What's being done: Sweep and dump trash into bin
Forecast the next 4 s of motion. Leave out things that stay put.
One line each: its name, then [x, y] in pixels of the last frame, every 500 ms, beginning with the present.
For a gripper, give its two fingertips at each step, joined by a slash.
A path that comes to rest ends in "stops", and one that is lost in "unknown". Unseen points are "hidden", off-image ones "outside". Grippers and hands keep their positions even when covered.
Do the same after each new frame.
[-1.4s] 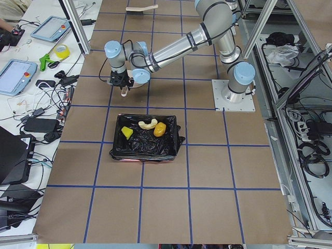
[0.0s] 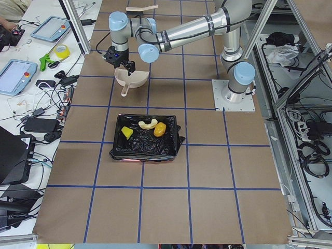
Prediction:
robot's left gripper: [129, 75]/[116, 69] [137, 62]/[126, 54] [142, 56]/[135, 46] [146, 57]/[143, 47] [149, 56]/[148, 46] [153, 58]/[152, 47] [154, 57]/[152, 46] [149, 55]/[149, 44] [149, 48]/[149, 37]

